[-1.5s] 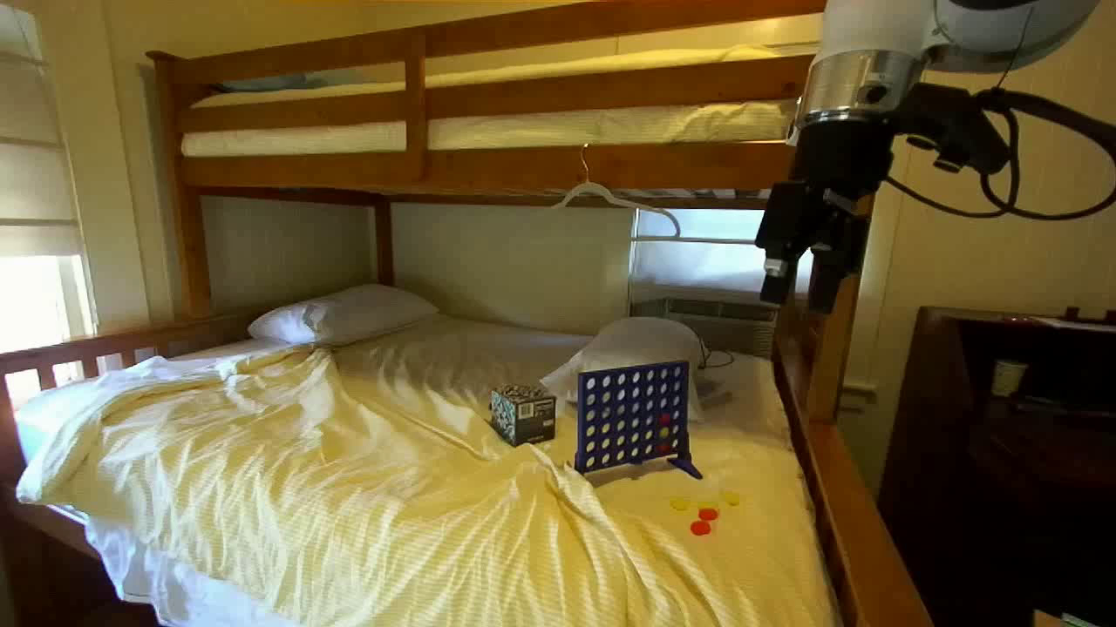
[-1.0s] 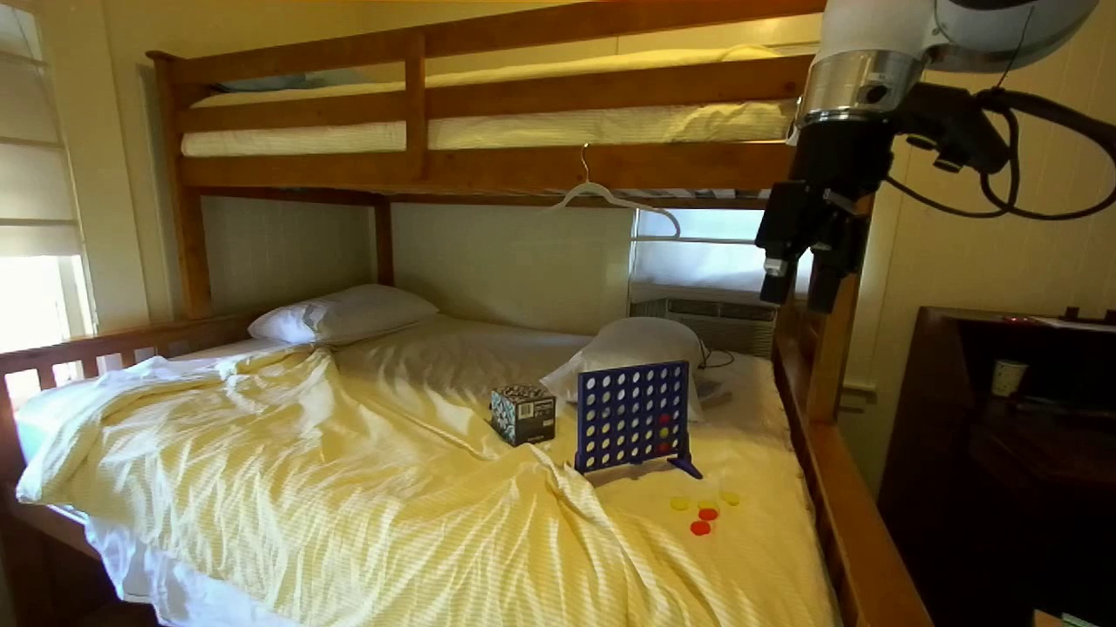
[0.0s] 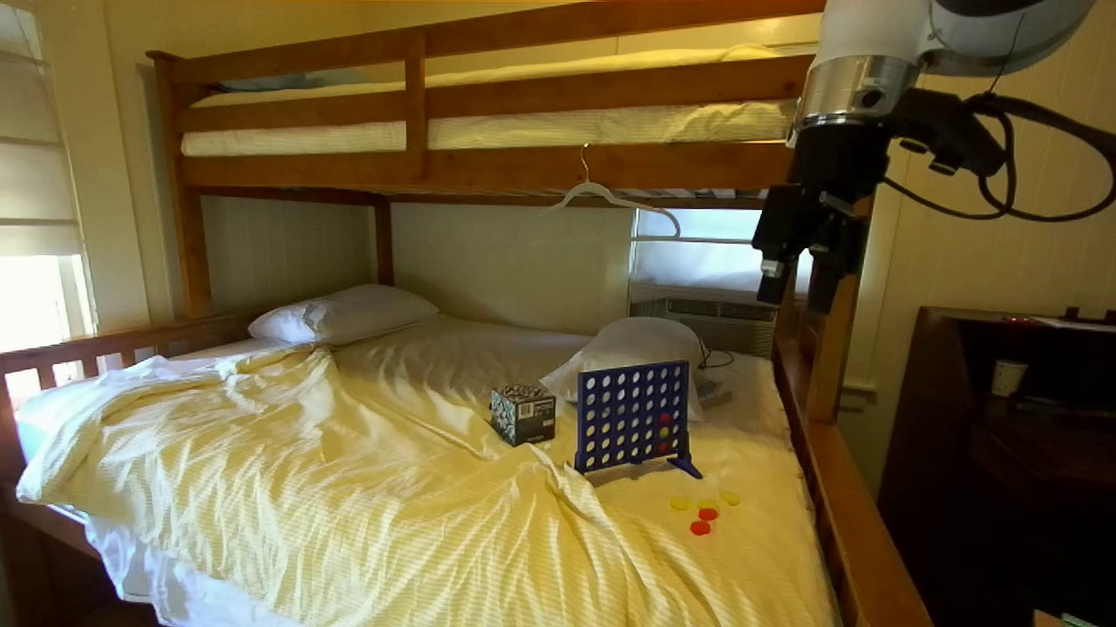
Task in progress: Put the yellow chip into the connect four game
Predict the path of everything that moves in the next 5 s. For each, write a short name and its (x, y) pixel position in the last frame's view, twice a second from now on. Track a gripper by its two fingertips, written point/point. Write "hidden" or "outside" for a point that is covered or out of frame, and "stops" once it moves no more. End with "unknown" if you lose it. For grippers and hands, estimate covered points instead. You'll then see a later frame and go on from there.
gripper: (815, 310)/(769, 303) (792, 344)/(738, 334) (778, 377)/(732, 367) (778, 383)/(733, 374) (774, 400)/(728, 397) (752, 431)/(716, 444) (736, 448)/(704, 464) (730, 466)/(698, 482) (727, 483)/(692, 497) (707, 484)/(671, 495) (692, 489)/(663, 498)

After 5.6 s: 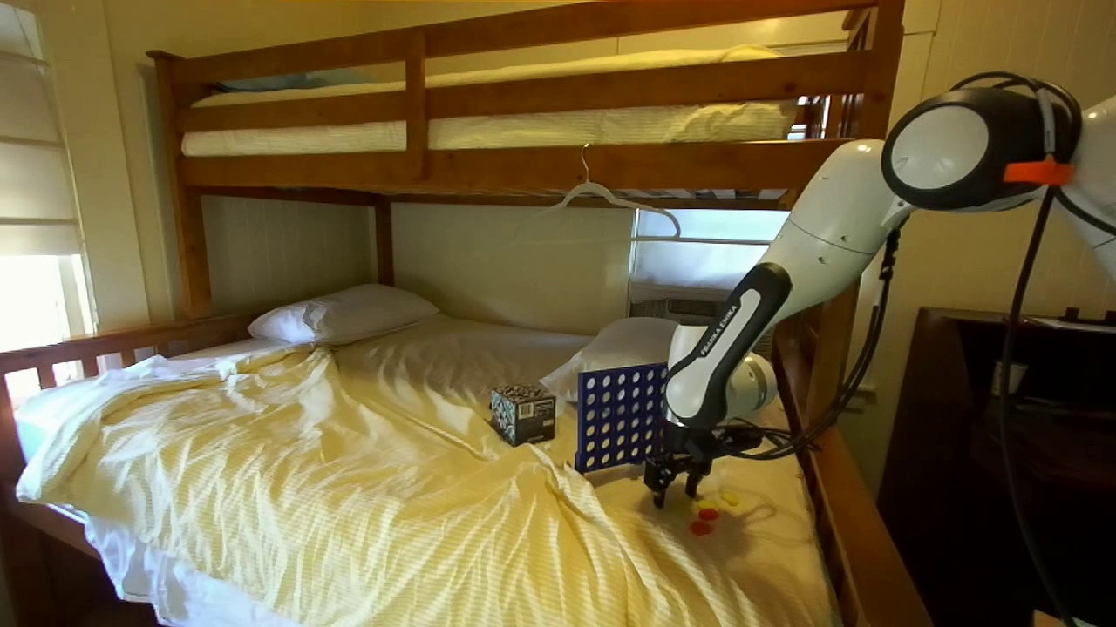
yellow chip: (680, 503) (678, 503) (678, 503) (675, 503) (675, 503) (672, 464) (684, 420) (692, 388) (682, 371) (677, 361) (677, 361)
gripper: (689, 495)/(660, 505) (683, 502)/(666, 508) (686, 498)/(661, 507) (679, 502)/(665, 507) (678, 501)/(665, 506) (672, 463)/(659, 467) (685, 416)/(671, 418) (696, 380)/(682, 381) (682, 367)/(668, 368) (678, 355)/(664, 355) (678, 355)/(664, 355)

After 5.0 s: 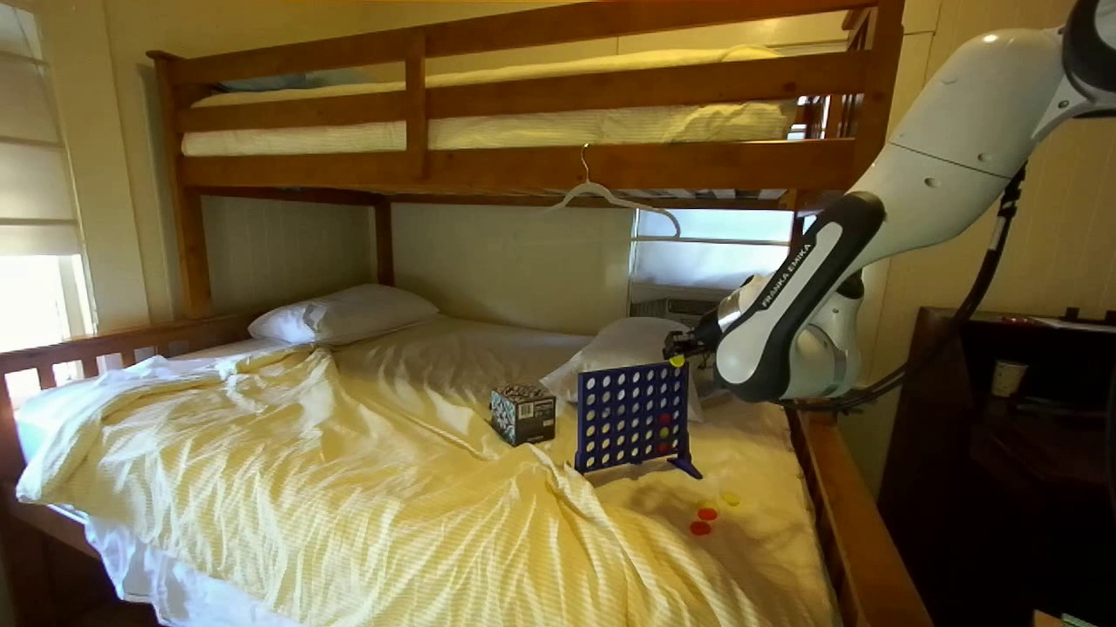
yellow chip: (677, 361) (677, 358) (674, 354) (670, 352) (663, 354) (656, 357) (651, 359) stops
gripper: (678, 355)/(664, 355) (679, 354)/(664, 354) (675, 342)/(661, 342) (672, 346)/(658, 346) (664, 347)/(650, 348) (658, 349)/(644, 350) (651, 351)/(638, 352) (647, 351)/(634, 352) stops

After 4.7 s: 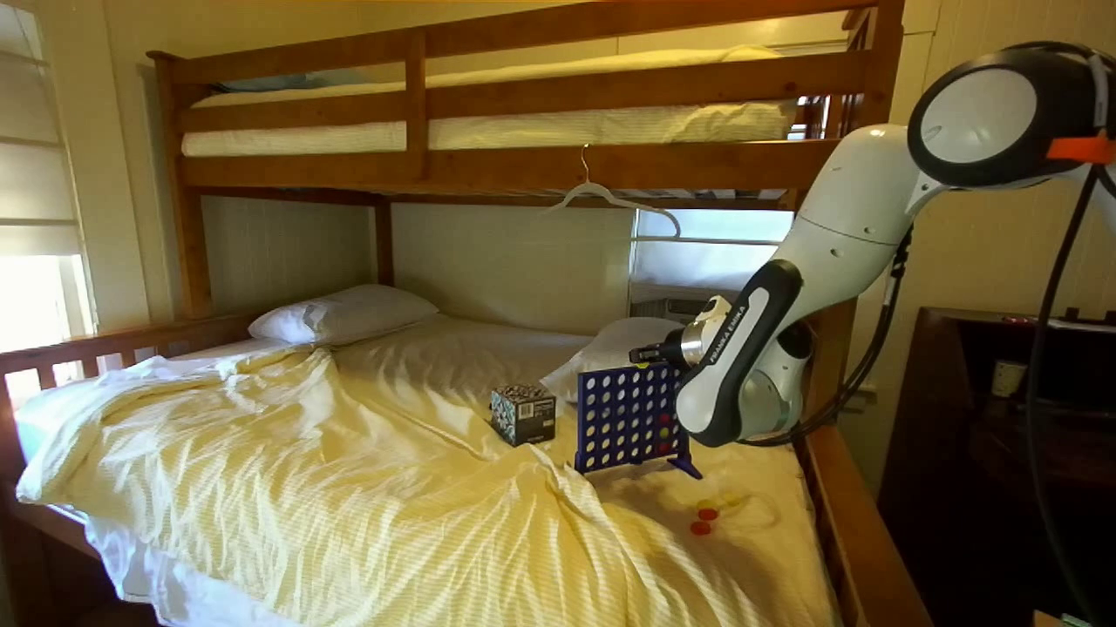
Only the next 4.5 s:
yellow chip: (643, 362) (642, 362) (640, 362) (639, 364) (638, 366) (638, 367) (636, 453) stops
gripper: (643, 355)/(630, 357) (642, 351)/(629, 353) (640, 352)/(627, 354) (639, 354)/(626, 356) (638, 355)/(624, 357) (638, 360)/(625, 362) (644, 359)/(621, 363) (652, 356)/(617, 362) (655, 344)/(620, 349) (668, 341)/(633, 345)

